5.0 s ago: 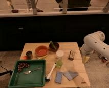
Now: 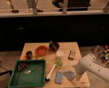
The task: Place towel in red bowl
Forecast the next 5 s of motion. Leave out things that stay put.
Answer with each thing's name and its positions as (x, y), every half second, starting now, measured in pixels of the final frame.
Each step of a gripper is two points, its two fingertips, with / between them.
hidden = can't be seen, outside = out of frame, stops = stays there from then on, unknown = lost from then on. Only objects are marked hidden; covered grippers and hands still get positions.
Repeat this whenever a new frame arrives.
blue-grey triangular folded towel: (71, 75) (69, 74) (68, 73) (67, 72) (66, 71) (65, 70) (64, 68) (63, 67) (62, 66) (61, 65) (60, 64)
robot's right gripper: (77, 80)/(73, 67) (76, 81)/(71, 68) (76, 81)/(71, 69) (75, 81)/(70, 69) (75, 81)/(70, 69) (74, 79)/(70, 70) (72, 75)/(72, 74) (72, 73)/(72, 72) (70, 70)/(70, 69) (67, 67)/(67, 66) (64, 64)/(63, 63)

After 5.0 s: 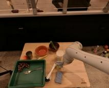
blue-grey triangular folded towel: (60, 64) (58, 62) (56, 61) (54, 59) (51, 57) (49, 56) (47, 54) (45, 53) (43, 51) (41, 49) (39, 48)
robot's right gripper: (64, 64)/(63, 63) (60, 62)/(60, 61) (57, 60)/(57, 59) (55, 58)/(54, 58) (52, 56)/(51, 55) (49, 54)/(49, 54) (47, 53)/(47, 52) (45, 51)/(45, 50) (44, 49)/(43, 49) (43, 49)/(43, 48) (42, 48)/(42, 48)

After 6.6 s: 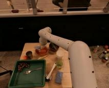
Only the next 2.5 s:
robot's right gripper: (41, 48)/(41, 48) (41, 49)/(41, 48) (41, 49)/(40, 49) (41, 49)/(41, 48) (41, 50)/(40, 48) (43, 52)/(39, 46)

